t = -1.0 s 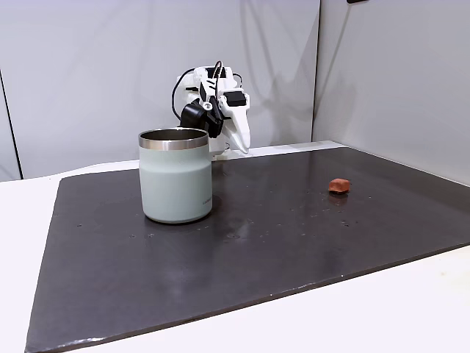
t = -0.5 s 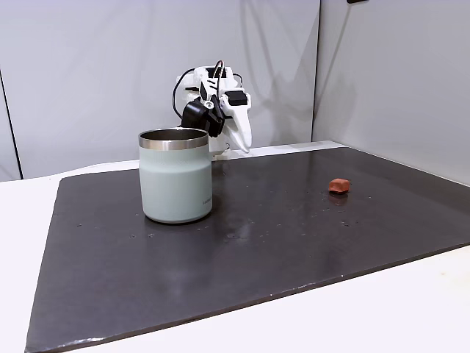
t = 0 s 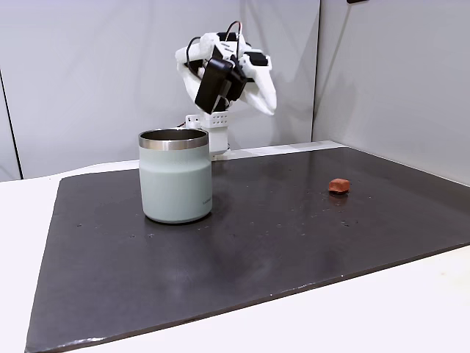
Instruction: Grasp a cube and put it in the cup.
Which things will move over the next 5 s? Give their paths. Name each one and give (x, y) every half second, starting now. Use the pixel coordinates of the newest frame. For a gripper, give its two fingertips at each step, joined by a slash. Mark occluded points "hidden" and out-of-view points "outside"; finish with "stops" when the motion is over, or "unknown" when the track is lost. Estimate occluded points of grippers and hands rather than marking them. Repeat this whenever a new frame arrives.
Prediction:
red cube: (339, 185) (339, 185) (339, 185) (339, 185) (339, 185) (339, 185) (339, 185) (338, 185) (336, 179) (345, 151) (345, 113)
gripper: (273, 116)/(273, 116) (321, 104)/(321, 104) (347, 125)/(347, 125) (343, 150)/(343, 150) (340, 158)/(353, 157) (334, 169)/(352, 171) (333, 182)/(352, 186) (331, 187)/(349, 192) (331, 186)/(337, 188) (336, 172)/(342, 173) (342, 115)/(348, 112)

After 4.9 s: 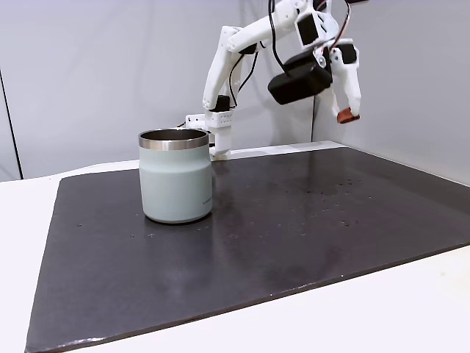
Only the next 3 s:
red cube: (348, 115) (333, 104) (248, 76) (173, 79) (172, 115) hidden hidden
gripper: (343, 122)/(350, 120) (329, 110)/(334, 107) (246, 86)/(247, 81) (173, 87)/(172, 83) (169, 121)/(168, 120) (169, 123)/(168, 120) unknown

